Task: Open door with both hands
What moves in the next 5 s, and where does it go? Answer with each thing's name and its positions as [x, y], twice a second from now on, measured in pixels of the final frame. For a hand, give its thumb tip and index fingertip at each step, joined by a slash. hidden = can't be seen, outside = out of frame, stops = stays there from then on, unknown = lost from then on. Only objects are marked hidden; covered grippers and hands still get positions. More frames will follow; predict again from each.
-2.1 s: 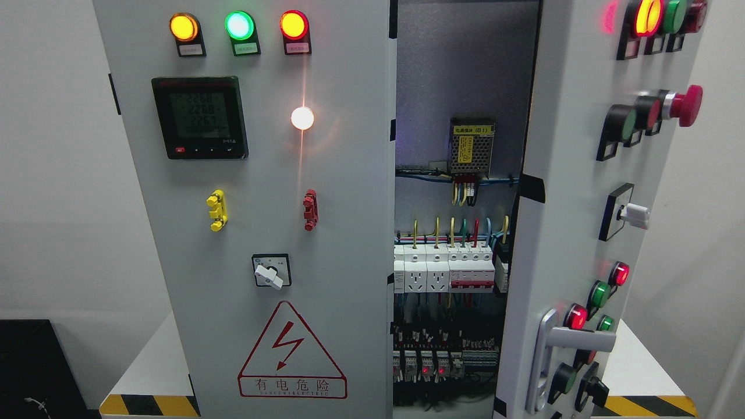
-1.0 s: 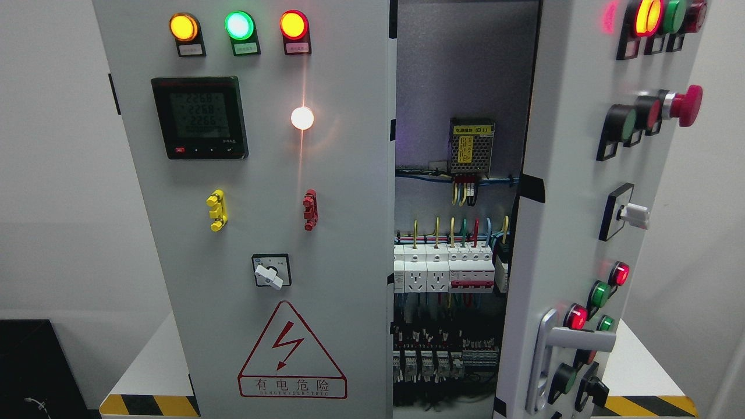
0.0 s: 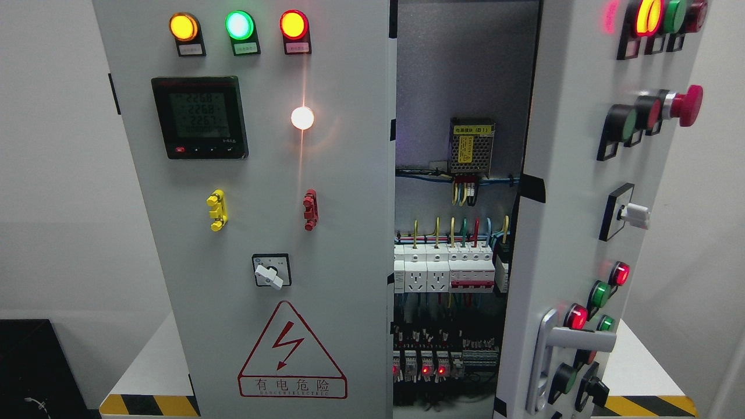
grey cabinet door with handle and buttons: [594, 203] [594, 203] [594, 203] [594, 203] [594, 203] [594, 203] [594, 203] [596, 203] [601, 204] [627, 206] [662, 208]
left robot hand: outside outside outside [306, 404]/[370, 379] [310, 335]/[390, 316] [324, 260]/[418, 251] [363, 205]/[469, 213] [409, 172]/[518, 193] [443, 163]/[544, 190] [482, 170]/[588, 201] [542, 190]/[657, 225]

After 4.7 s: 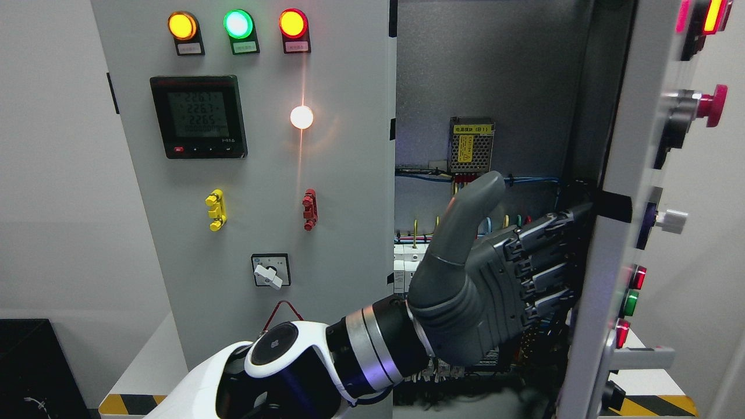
grey cabinet door with handle and buttons: [639, 206] [679, 210] [695, 210] [705, 212] [704, 216] stops
left robot hand: [498, 175]/[607, 205] [573, 201]/[691, 240] [667, 218]/[730, 263] [744, 226]/[744, 286] [744, 244]/[744, 308] [744, 250]/[744, 314] [722, 248]/[744, 303] [618, 261]/[693, 300] [473, 340]/[565, 363] outside outside

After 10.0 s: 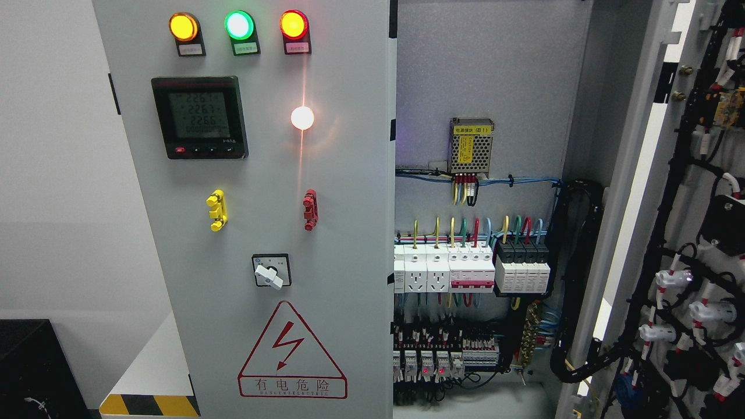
right robot hand: outside [463, 418]/[447, 406] [457, 399]/[440, 378] [449, 375]/[432, 343] [441, 350]/[424, 309] [433, 322]/[418, 290] [436, 296]/[419, 270] [438, 272]/[422, 250] [438, 259]/[420, 241] [438, 249]/[417, 234] [432, 245]/[407, 233]

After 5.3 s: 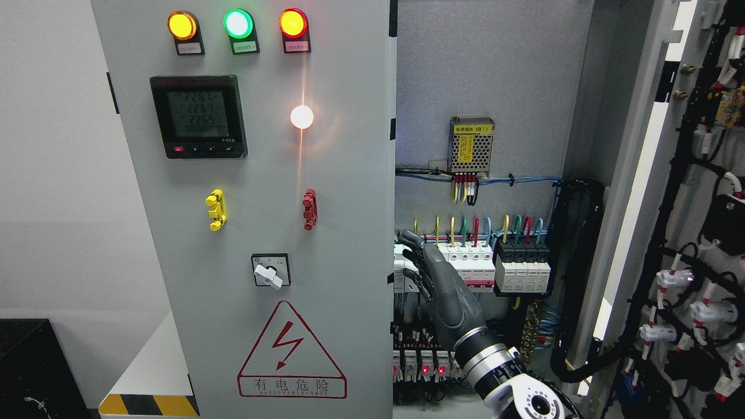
right robot hand: [428, 244]/[399, 233] [427, 240]/[394, 229] [426, 236]/[389, 226] [431, 228]/[397, 221] [427, 226]/[389, 220] [425, 225]/[386, 220] [427, 226]/[387, 221] [431, 226]/[390, 222] [434, 223]/[393, 219] [433, 222]/[390, 219] [429, 222]/[386, 220]

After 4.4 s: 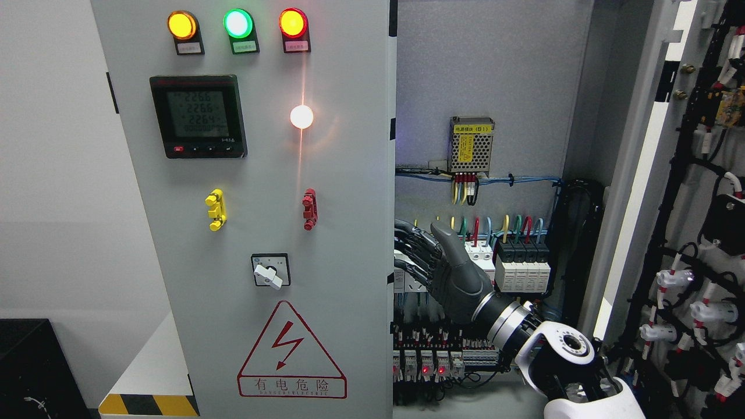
grey cabinet door with meter and warning sign: [265, 203] [265, 203] [265, 203] [265, 203] [265, 203] [265, 203] [265, 203] [264, 203] [263, 203] [262, 203] [246, 207]
right robot hand: [434, 222]/[391, 219] [429, 222]/[387, 220] [425, 221]/[383, 221] [421, 218]/[380, 220] [420, 219]/[379, 221] [420, 219]/[378, 221] [419, 218]/[377, 221] [420, 219]/[377, 221] [421, 219]/[377, 221] [419, 222]/[374, 224] [401, 230]/[355, 235]

